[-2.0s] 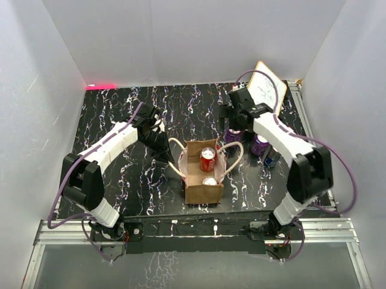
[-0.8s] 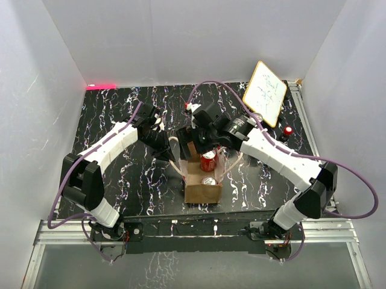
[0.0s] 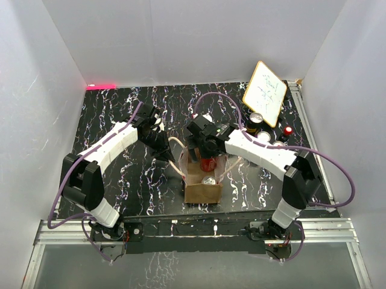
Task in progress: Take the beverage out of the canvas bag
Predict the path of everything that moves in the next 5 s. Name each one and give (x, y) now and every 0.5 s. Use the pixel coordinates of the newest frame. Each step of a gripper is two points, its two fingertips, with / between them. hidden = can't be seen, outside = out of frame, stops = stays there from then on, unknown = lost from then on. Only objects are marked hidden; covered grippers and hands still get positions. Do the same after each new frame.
red cola can: (207, 160) (208, 160) (207, 159) (205, 154) (200, 140) (230, 135) (248, 146) (247, 153) stops
robot's right gripper: (197, 160)/(218, 154) (197, 159)/(218, 153) (198, 158)/(216, 153) (197, 158)/(212, 154) (191, 137)/(207, 136) (232, 115)/(252, 115) (244, 151)/(261, 151) (241, 147)/(257, 147) (241, 147)/(257, 147) (237, 146)/(259, 146) (237, 123)/(261, 122)

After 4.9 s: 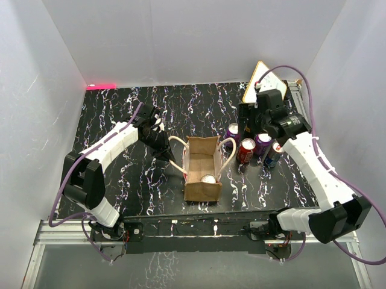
red cola can: (208, 184) (208, 184) (208, 184) (208, 184) (208, 182) (206, 173) (209, 157) (231, 122) (255, 158) (256, 165) (258, 169)
robot's right gripper: (240, 127)/(264, 125) (193, 148)/(211, 137) (198, 176)/(215, 165) (200, 187)/(218, 175) (202, 188)/(214, 180) (195, 171)/(208, 162) (195, 153)/(209, 147) (226, 107)/(243, 106) (247, 151)/(264, 153) (253, 162)/(268, 169) (256, 161)/(269, 170)

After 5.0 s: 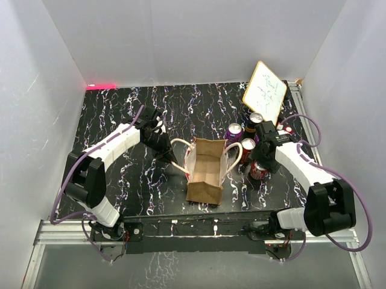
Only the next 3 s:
robot's left gripper: (176, 163)/(177, 163) (176, 164)/(177, 164) (175, 164)/(177, 163) (168, 162)/(182, 155) (159, 124)/(179, 118) (112, 100)/(135, 94) (104, 99)/(129, 90)
robot's right gripper: (256, 162)/(269, 170) (255, 160)/(269, 168) (253, 157)/(271, 166) (247, 152)/(269, 160) (245, 113)/(269, 115) (255, 105)/(278, 99) (260, 102)/(284, 103)

